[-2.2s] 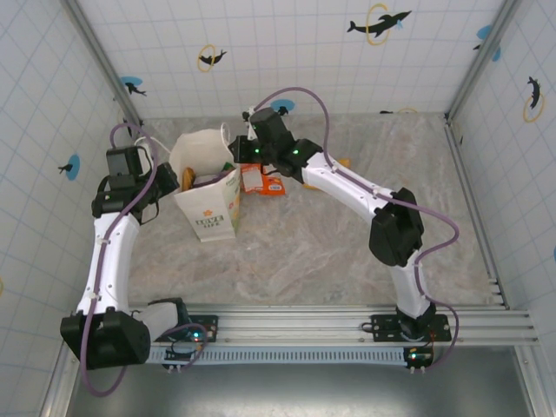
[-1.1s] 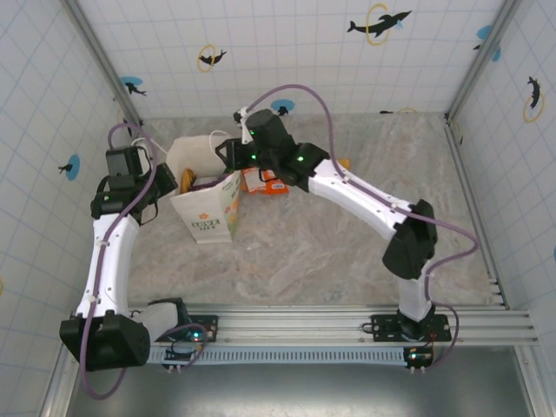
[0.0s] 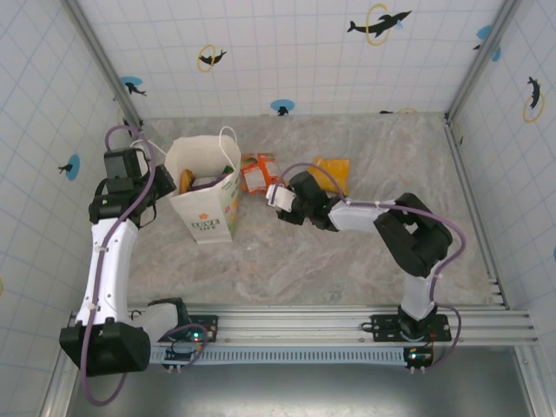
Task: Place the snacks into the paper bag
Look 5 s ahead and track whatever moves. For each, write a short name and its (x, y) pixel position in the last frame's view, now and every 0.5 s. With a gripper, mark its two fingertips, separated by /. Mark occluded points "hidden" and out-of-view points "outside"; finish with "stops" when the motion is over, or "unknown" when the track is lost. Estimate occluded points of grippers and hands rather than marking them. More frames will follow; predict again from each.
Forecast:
orange candy packet: (260, 174) (259, 174) (259, 173) (261, 169) (266, 165) (273, 143) (260, 120) (211, 123) (192, 133) (193, 154) (193, 166)
robot's right gripper: (278, 210)/(284, 193) (274, 198)/(278, 181) (267, 186)/(270, 170) (266, 177)/(267, 174) (271, 170)/(272, 167) (281, 149)/(283, 148) (261, 117)/(263, 116) (206, 117)/(208, 115) (199, 139)/(201, 138) (191, 140)/(204, 132) (209, 150)/(223, 141)

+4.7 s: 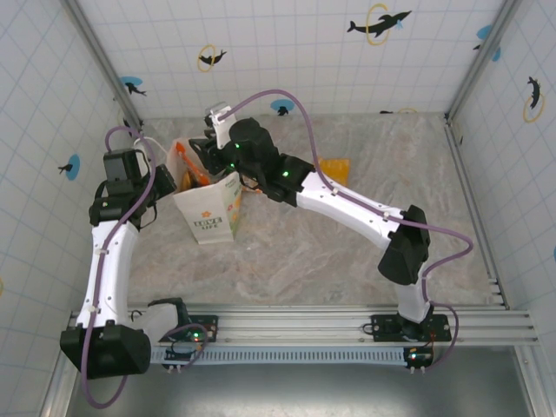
yellow snack packet: (328, 175) (328, 175) (328, 175) (328, 175) (328, 175) (323, 177) (318, 179) (314, 175) (297, 143) (251, 108) (212, 120)
robot's right gripper: (192, 142)/(206, 134) (230, 154)/(244, 147) (299, 173)/(312, 173) (342, 168)/(356, 174) (338, 162)/(350, 169) (333, 162)/(342, 166) (329, 167)/(335, 170) (331, 165)/(331, 165) (311, 135)/(311, 135) (267, 96)/(267, 96) (220, 116)/(220, 116)

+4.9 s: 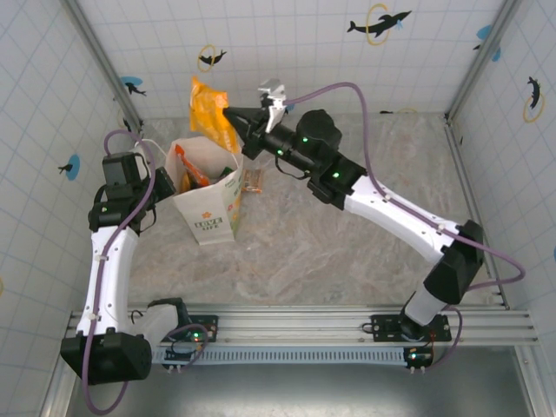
yellow snack packet: (213, 115) (207, 142) (204, 165) stops
small clear snack packet with orange trim: (251, 180) (251, 180) (251, 180) (251, 180) (251, 180) (251, 180) (251, 180) (257, 167) (263, 152) (270, 136) (223, 114)
robot's right gripper: (227, 110)/(227, 110) (207, 132)/(207, 132) (203, 141)/(214, 133) (254, 153)/(266, 148) (265, 176)/(277, 178) (261, 164)/(270, 168) (254, 161)/(263, 165) (252, 170)/(258, 173) (261, 179)/(261, 179) (271, 126)/(271, 126) (225, 110)/(225, 109)

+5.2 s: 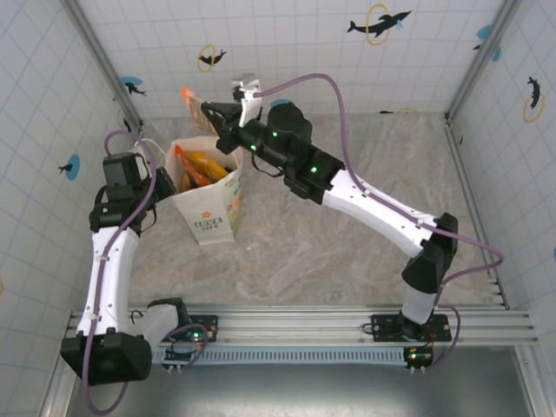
white paper bag: (208, 186) (208, 186) (208, 186) (208, 186) (208, 186) (208, 186) (212, 185) (218, 184) (227, 183) (247, 187) (267, 191)
orange candy packet: (192, 168) (192, 168) (194, 170) (192, 168) (192, 168) (192, 168) (199, 168) (208, 168) (219, 169) (238, 172) (258, 176)
yellow snack packet: (207, 166) (207, 166) (207, 166) (207, 166) (207, 166) (207, 166) (213, 166) (221, 167) (232, 168) (252, 173) (272, 178)
small clear snack packet with orange trim: (199, 112) (181, 151) (181, 169) hidden hidden hidden hidden hidden hidden hidden hidden
robot's left gripper: (167, 178)/(168, 177) (167, 178)/(168, 177) (167, 178)/(168, 177) (167, 178)/(168, 177) (168, 177)/(168, 177) (168, 177)/(169, 177) (169, 177)/(170, 177) (177, 175)/(177, 175) (217, 173)/(217, 173) (262, 180)/(263, 180) (252, 171)/(267, 171)
robot's right gripper: (206, 106)/(206, 106) (184, 140)/(184, 140) (172, 154)/(178, 152) (195, 154)/(208, 149) (246, 144)/(260, 142) (236, 152)/(249, 153) (231, 151)/(241, 152) (233, 151)/(233, 151) (244, 145)/(244, 145) (304, 169)/(305, 169) (303, 149)/(312, 151)

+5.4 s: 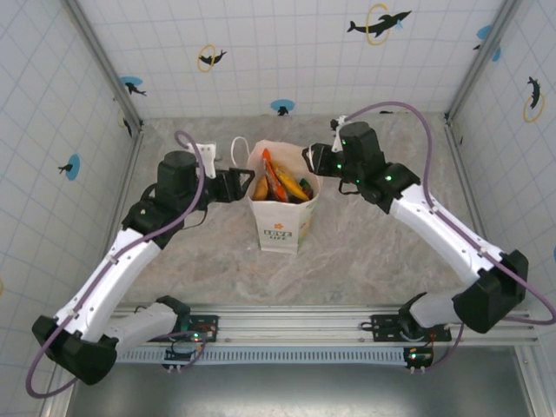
robot's left gripper: (234, 174)/(253, 174) (229, 201)/(248, 203) (222, 198)/(242, 199) (224, 195)/(243, 195) (208, 196)/(229, 191) (224, 203)/(241, 199) (240, 206)/(254, 202) (249, 205)/(265, 201) (221, 208)/(240, 202) (166, 218)/(193, 203) (155, 225)/(184, 214)
robot's right gripper: (304, 152)/(319, 154) (316, 166)/(331, 167) (321, 169)/(333, 170) (321, 170)/(332, 173) (348, 171)/(358, 175) (324, 212)/(334, 216) (304, 208)/(314, 210) (307, 202)/(318, 204) (314, 190)/(326, 193) (360, 198)/(387, 207) (393, 221)/(423, 230)

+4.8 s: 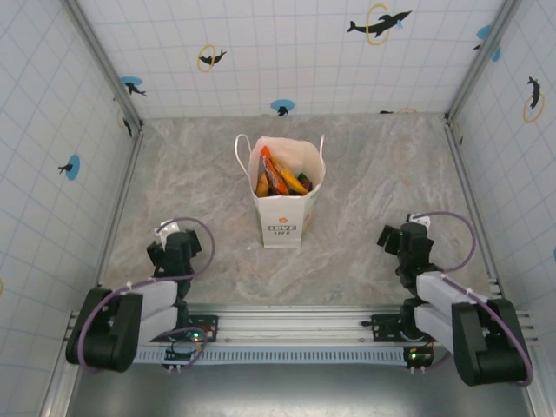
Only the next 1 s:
robot's left gripper: (157, 241)/(185, 231) (156, 215)/(185, 206) (152, 220)/(181, 210)
robot's right gripper: (386, 226)/(415, 235) (397, 219)/(426, 228) (383, 211)/(413, 214)

